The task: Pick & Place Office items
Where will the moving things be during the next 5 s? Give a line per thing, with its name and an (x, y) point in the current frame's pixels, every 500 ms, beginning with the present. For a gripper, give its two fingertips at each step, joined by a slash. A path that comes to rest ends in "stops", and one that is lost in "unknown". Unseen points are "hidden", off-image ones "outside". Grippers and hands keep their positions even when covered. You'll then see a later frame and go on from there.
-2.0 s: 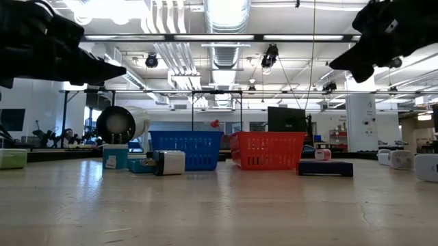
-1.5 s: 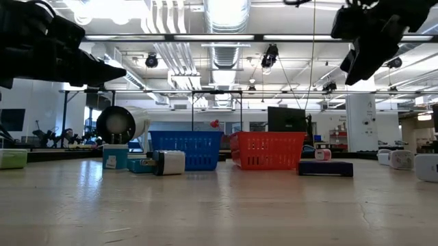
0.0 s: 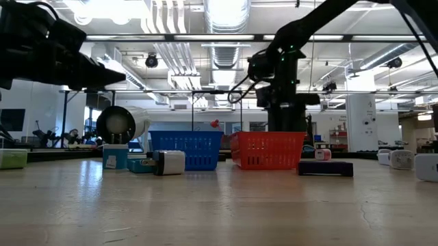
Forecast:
blue wall charger: hidden hidden hidden hidden (256, 72) (284, 31) (305, 31) (323, 42) (328, 43) (328, 44) (316, 55)
robot's right gripper: (289, 134)/(278, 132) (286, 151)/(274, 149) (286, 158)/(276, 157) (284, 152)/(280, 152) (256, 70)/(255, 72) (283, 20)/(280, 26) (303, 38)/(300, 43) (322, 44)/(320, 49) (324, 42)/(321, 46) (324, 43)/(321, 48) (315, 55)/(313, 59)

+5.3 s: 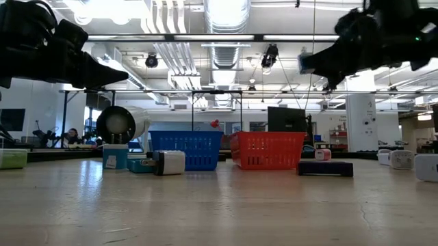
blue wall charger: (307, 63) (280, 92) (265, 116) (265, 128) hidden hidden hidden hidden hidden hidden hidden
robot's right gripper: (301, 65)/(299, 70) (272, 90)/(270, 92) (270, 120)/(267, 120) (274, 138)/(269, 138) (279, 157)/(274, 156) (281, 158)/(274, 157) (258, 88)/(253, 91) (273, 17)/(272, 20) (310, 30)/(310, 30) (320, 26)/(320, 26) (320, 25)/(320, 25)

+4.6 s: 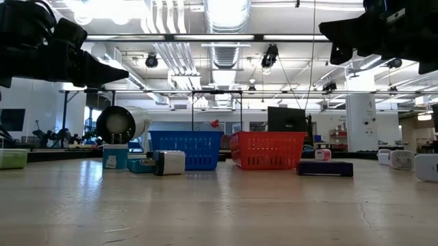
robot's left gripper: (128, 73)/(128, 73) (128, 72)/(128, 72) (129, 71)/(128, 71) (130, 67)/(130, 67) (156, 58)/(156, 58) (207, 68)/(208, 68) (207, 106)/(211, 107) (180, 122)/(177, 125) (176, 137)/(171, 140) (174, 154)/(167, 158) (172, 161)/(166, 164)
robot's right gripper: (318, 28)/(318, 28) (322, 21)/(322, 21) (332, 27)/(332, 27) (340, 25)/(340, 25) (334, 34)/(334, 34) (333, 37)/(333, 37) (333, 43)/(333, 43) stops

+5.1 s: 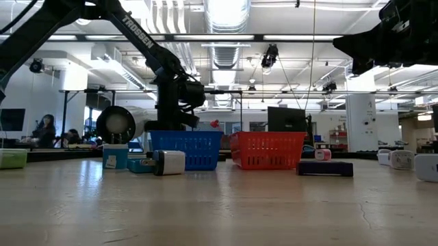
gray rectangular power bank: hidden hidden (196, 56) (164, 20) (128, 25) (118, 27) (108, 29) (108, 35) (108, 35) (127, 34) (145, 33)
robot's left gripper: (170, 161)/(166, 163) (175, 139)/(172, 141) (195, 60)/(194, 57) (167, 32)/(163, 25) (134, 37)/(128, 31) (124, 41)/(117, 35) (115, 41)/(107, 36) (115, 46)/(107, 42) (115, 46)/(107, 42) (117, 45)/(111, 41) (136, 31)/(133, 23)
robot's right gripper: (333, 43)/(333, 43) (333, 43)/(333, 43) (331, 49)/(331, 49) (331, 49)/(331, 49) (331, 48)/(331, 48) (339, 33)/(339, 33) (345, 38)/(345, 38) (342, 47)/(342, 47) (342, 48)/(342, 48) (342, 48)/(342, 48) (339, 52)/(339, 52)

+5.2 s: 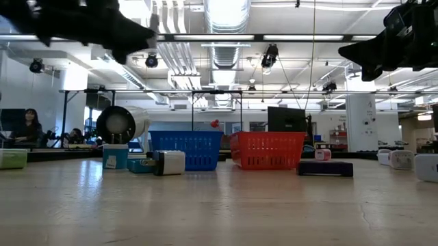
gray rectangular power bank: (153, 32) (188, 81) (201, 129) hidden hidden hidden hidden hidden hidden hidden hidden
robot's left gripper: (160, 44)/(158, 37) (196, 108)/(195, 106) (195, 139)/(193, 139) (192, 155)/(189, 156) (191, 157)/(186, 158) (203, 100)/(197, 96) (165, 18)/(165, 18) (123, 15)/(123, 15) (109, 37)/(109, 37) (113, 63)/(113, 63) (115, 66)/(115, 66)

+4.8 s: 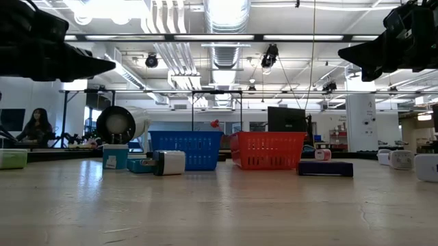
robot's left gripper: (114, 65)/(114, 65) (115, 66)/(115, 66) (114, 59)/(114, 59) (115, 21)/(115, 21) (136, 46)/(136, 46) (138, 50)/(138, 50) (138, 54)/(138, 54) stops
robot's right gripper: (339, 54)/(339, 54) (339, 55)/(339, 55) (340, 41)/(340, 41) (338, 34)/(338, 34) (325, 27)/(325, 27) (303, 63)/(303, 63) (324, 99)/(324, 99) (353, 93)/(353, 93) (376, 92)/(369, 99) (417, 72)/(380, 90) outside/(415, 153)

